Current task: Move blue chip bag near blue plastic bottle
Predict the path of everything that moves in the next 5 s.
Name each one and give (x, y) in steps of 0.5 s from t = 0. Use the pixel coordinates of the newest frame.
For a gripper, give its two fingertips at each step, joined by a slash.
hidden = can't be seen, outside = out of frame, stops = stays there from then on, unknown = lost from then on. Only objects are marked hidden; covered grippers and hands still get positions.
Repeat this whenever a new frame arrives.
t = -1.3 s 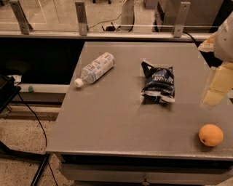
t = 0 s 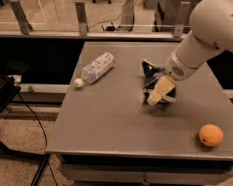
blue chip bag: (159, 83) (156, 83) (154, 83) (149, 77) (138, 61) (129, 59) (126, 57) (122, 64) (120, 67) (118, 69) (116, 70)
robot gripper: (150, 103)/(159, 74) (151, 98)/(158, 77) (152, 93)/(157, 80) (150, 84)/(153, 77) (141, 68)/(144, 60) (130, 66)/(133, 58) (124, 65)/(128, 57) (120, 70)/(124, 62) (122, 69)/(130, 56) (126, 66)/(142, 43) (131, 62)/(153, 31)

